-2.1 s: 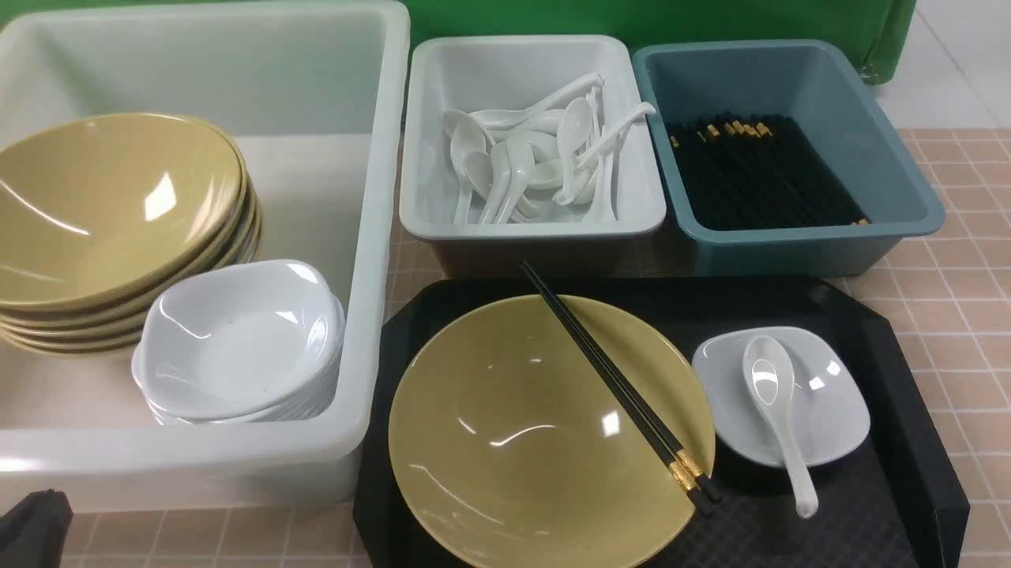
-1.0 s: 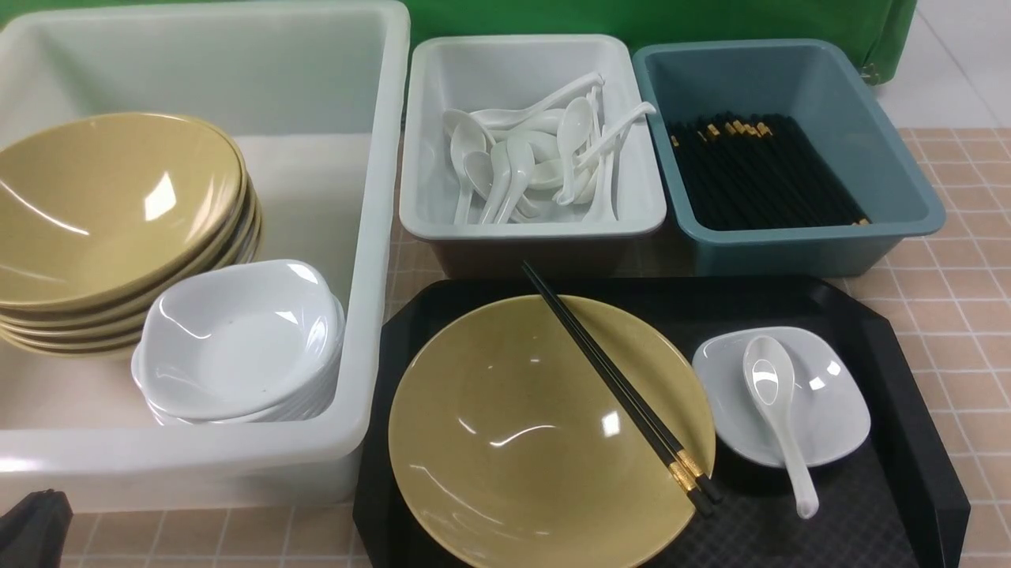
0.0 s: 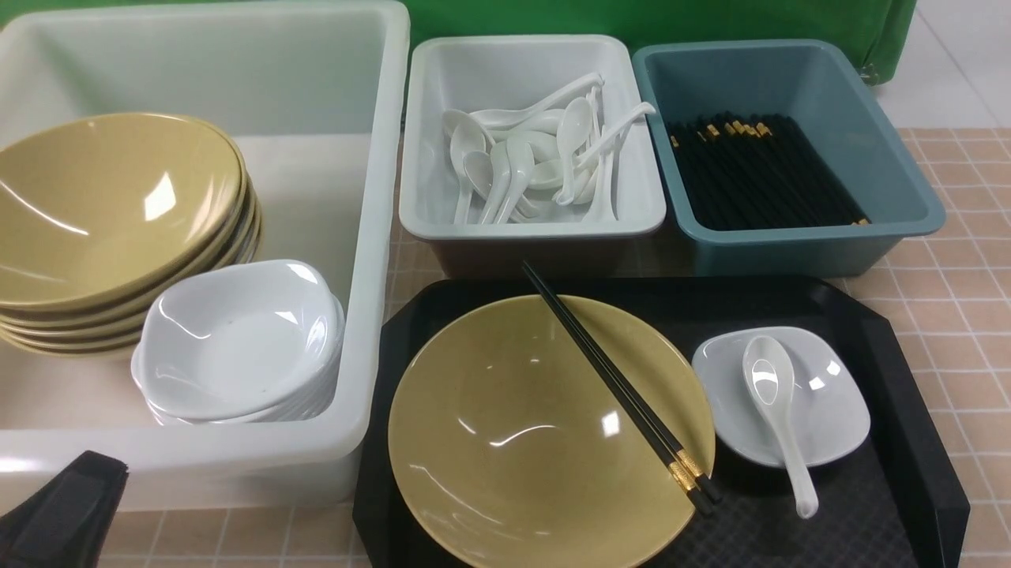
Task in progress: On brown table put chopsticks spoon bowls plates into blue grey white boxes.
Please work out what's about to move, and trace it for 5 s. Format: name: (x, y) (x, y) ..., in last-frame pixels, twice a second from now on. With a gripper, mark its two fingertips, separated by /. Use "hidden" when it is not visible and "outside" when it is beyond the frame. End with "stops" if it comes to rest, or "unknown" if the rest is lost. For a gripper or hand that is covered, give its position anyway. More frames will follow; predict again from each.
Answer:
black chopsticks with gold bands: (622, 390) (622, 390) (622, 390) (622, 390) (622, 390) (626, 387) (631, 276) (674, 194) (744, 177) (758, 174) (758, 174)
robot's left gripper: (108, 474)/(108, 474) (106, 440)/(106, 440) (81, 403)/(81, 403) (305, 377)/(306, 377) (288, 478)/(288, 478) (294, 491)/(294, 491) (325, 444)/(325, 444) (512, 162)/(512, 162) (526, 164)/(526, 165) (454, 212)/(454, 213) (435, 316)/(435, 316)
robot's right gripper: outside (1008, 514)/outside (975, 433)/(979, 429) (730, 375)/(734, 367) (604, 392)/(649, 343) (589, 407)/(628, 369) (589, 337)/(604, 324) (708, 64)/(726, 58) (744, 127)/(787, 117) (784, 314)/(843, 291) (742, 432)/(803, 421)

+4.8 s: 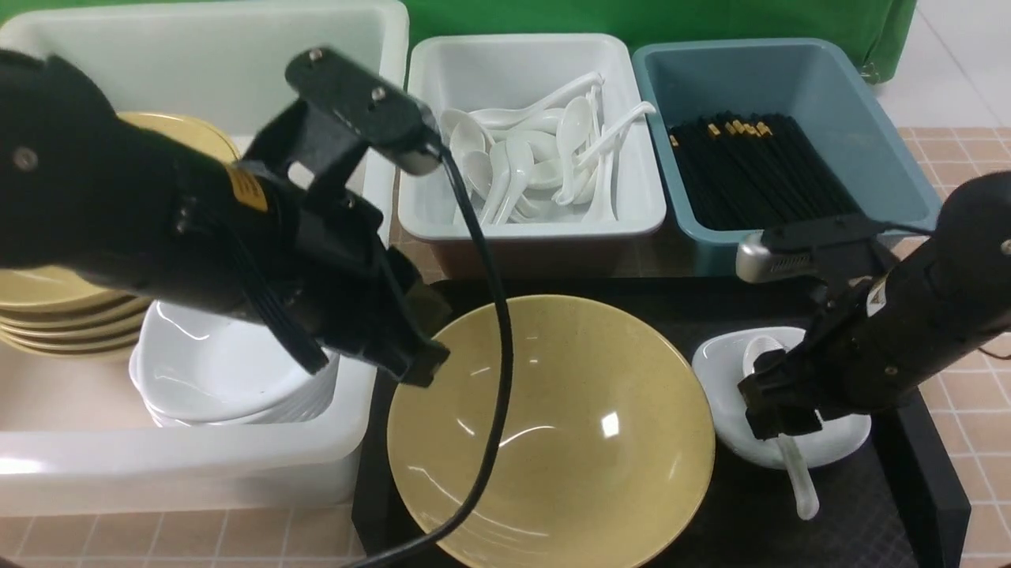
white soup spoon: (779, 420) (773, 421) (733, 178) (616, 168) (556, 166) (556, 166) (556, 166) hidden hidden hidden (556, 166)
large tan bowl: (551, 434) (551, 434) (551, 434) (551, 434) (551, 434) (551, 434) (602, 424) (339, 266) (76, 107) (90, 184) (93, 199)
robot's left gripper: (434, 314)/(435, 314) (434, 310)/(434, 310) (233, 245)/(234, 245) (319, 241)/(319, 241) (451, 233)/(453, 234) (493, 297)/(527, 327) (504, 344)/(511, 349) (349, 108)/(350, 108) outside outside (151, 57)/(210, 51)
robot's right gripper: (755, 426)/(817, 411) (747, 427)/(780, 420) (703, 202)/(735, 189) (550, 72)/(594, 62) (641, 45)/(667, 32) (839, 225)/(842, 221) (784, 246)/(787, 242) (509, 189)/(512, 181) (476, 183)/(479, 174) (495, 204)/(497, 195) (682, 197)/(686, 191)

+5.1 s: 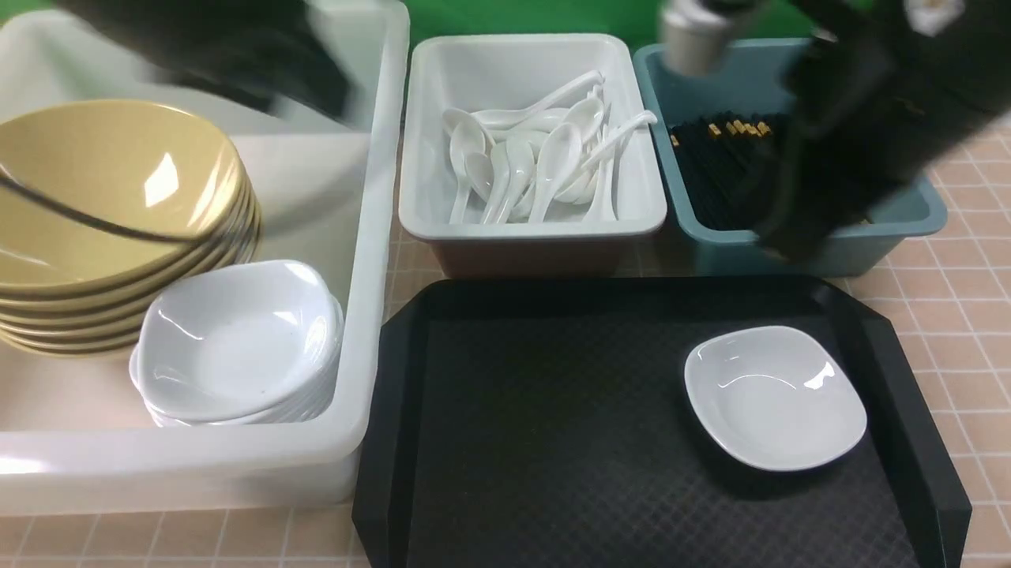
small white dish: (776, 398) (774, 398) (765, 411) (589, 380) (302, 318) (242, 314) (239, 323) (235, 333) stops
robot's left gripper: (292, 102)/(347, 108) (676, 327)/(724, 356) (692, 377)/(724, 390) (573, 180)/(574, 180) (171, 269)/(173, 269) (135, 268)/(158, 272) (48, 268)/(135, 279) (30, 412)/(36, 413) outside stops
robot's right gripper: (747, 224)/(752, 218) (1002, 404)/(1007, 398) outside (881, 313)/(885, 305) (493, 284)/(496, 274) (477, 281)/(481, 272) (566, 248)/(570, 238) (734, 295)/(740, 281) (747, 315)/(755, 298) (761, 333)/(769, 314) outside

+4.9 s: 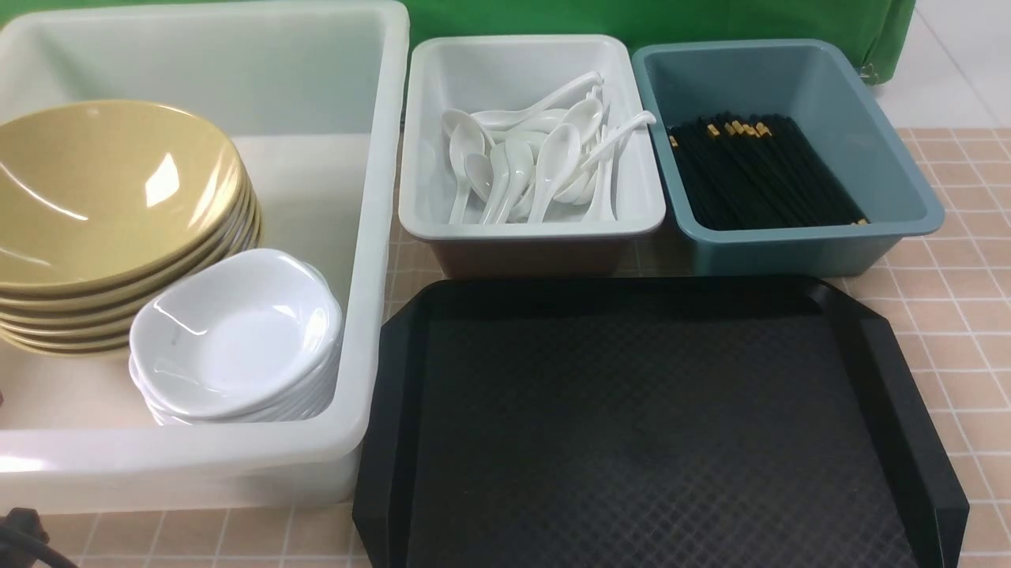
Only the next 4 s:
robot's left gripper: outside outside outside outside (28, 440)/(28, 440) (60, 510)/(61, 510) stops

